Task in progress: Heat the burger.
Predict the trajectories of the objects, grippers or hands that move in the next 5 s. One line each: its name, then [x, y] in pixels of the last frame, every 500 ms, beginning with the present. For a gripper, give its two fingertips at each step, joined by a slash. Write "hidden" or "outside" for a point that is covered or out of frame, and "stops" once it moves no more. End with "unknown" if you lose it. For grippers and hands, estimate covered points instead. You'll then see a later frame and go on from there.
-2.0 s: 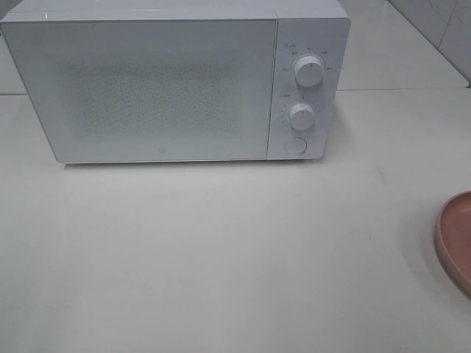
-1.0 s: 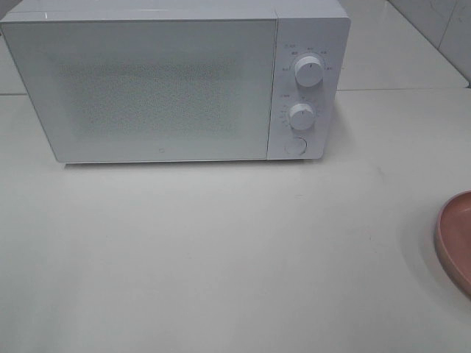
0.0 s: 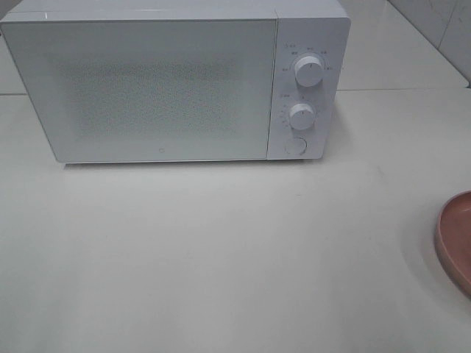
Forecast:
black robot gripper: outside outside outside [434, 86]/[439, 86] [377, 120]/[383, 120] [334, 149]/[339, 149] [324, 150]/[329, 150] [333, 160]/[337, 163] [333, 163]/[335, 168] [323, 182]/[324, 187] [309, 170]/[310, 175]

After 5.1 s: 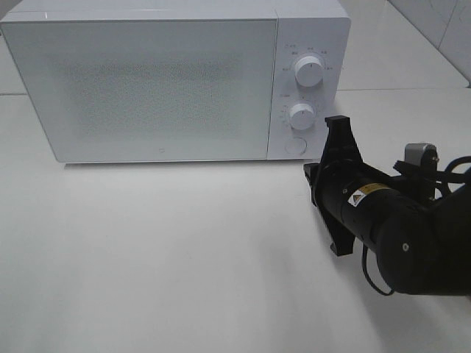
white microwave door: [151, 91] [151, 91] [151, 91] [151, 91] [151, 91] [151, 91] [151, 91] [138, 115] [101, 151] [74, 167] [73, 168]
black robot gripper: [306, 166]/[308, 171] [300, 155]/[301, 160] [295, 147]/[296, 152] [291, 145]/[292, 149] [292, 141]/[293, 145] [292, 142]/[293, 146] [293, 142]/[294, 146] [294, 143]/[294, 147] [293, 142]/[294, 147] [292, 139]/[293, 143] [287, 147]/[288, 151]

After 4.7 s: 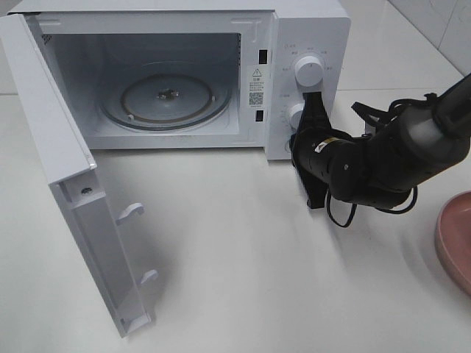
black robot gripper: [293, 138]/[294, 142] [283, 153]/[285, 157] [292, 177]/[295, 180] [333, 205]/[346, 206] [370, 238]/[405, 232] [390, 246]/[450, 232] [407, 257]/[463, 241] [414, 270]/[468, 252] [411, 275]/[460, 259] [420, 277]/[452, 265] [437, 282]/[452, 272]

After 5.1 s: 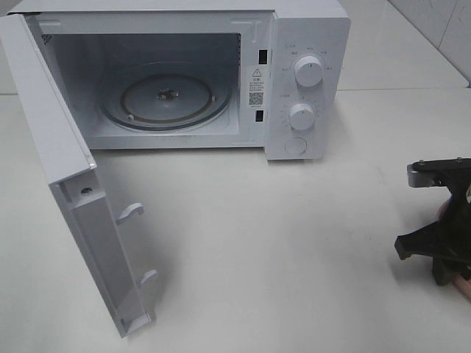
pink plate: [462, 246] [464, 249] [469, 254] hidden hidden hidden hidden [465, 226] [456, 221] [438, 214] [414, 206]
burger: hidden hidden hidden hidden hidden hidden hidden hidden [462, 187] [446, 183] [419, 176]
black robot gripper: [440, 283]/[452, 274] [448, 279]/[458, 272] [467, 277]/[470, 271] [465, 279]/[470, 272] [466, 279]/[470, 270] [466, 278]/[470, 269] [467, 277]/[470, 267] [466, 275]/[469, 264] [460, 265]/[464, 256] [449, 255]/[453, 246] [435, 245]/[438, 235]

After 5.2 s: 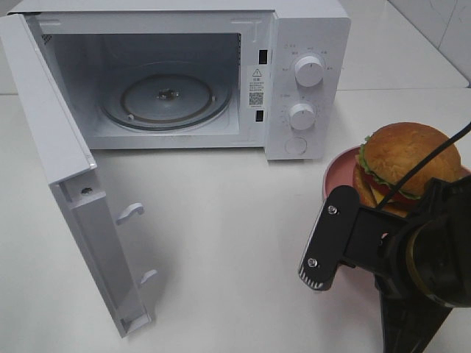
pink plate: [405, 203] [378, 196] [342, 194] [303, 199] [290, 195] [282, 188] [277, 186] [259, 168] [230, 152] [200, 141] [185, 129]
burger: [408, 173] [371, 162] [324, 163] [278, 170] [263, 168] [255, 162] [247, 163] [232, 146] [205, 129] [175, 119] [162, 106]
black robot gripper: [430, 240]/[433, 231] [405, 231]/[408, 222] [376, 228]/[378, 219] [347, 231]/[350, 222] [340, 224]/[342, 215] [337, 214]/[340, 205] [335, 213]/[337, 203] [313, 193]/[316, 184] [279, 174]/[282, 165] [242, 162]/[244, 153] [220, 150]/[222, 141]

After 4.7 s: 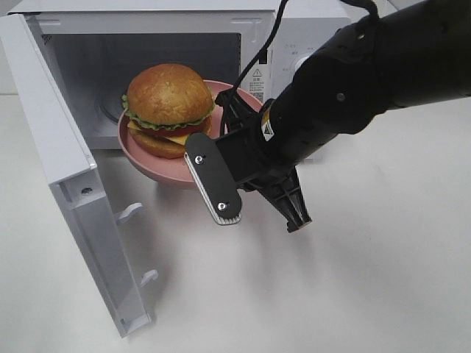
pink plate: [193, 134] [180, 126] [167, 117] [163, 105] [167, 102] [167, 94] [169, 96] [164, 93] stops
burger: [169, 110] [157, 103] [146, 94] [142, 83] [147, 78] [148, 71] [151, 76] [146, 74] stops
black robot gripper: [230, 154]/[233, 146] [213, 146]/[215, 138] [194, 136]/[197, 128] [181, 124]/[183, 116] [181, 120]/[183, 112] [177, 113]/[179, 105] [178, 114]/[180, 107] [176, 118]/[173, 98] [188, 132]/[185, 78] [199, 147]/[197, 59] [215, 152]/[228, 53]

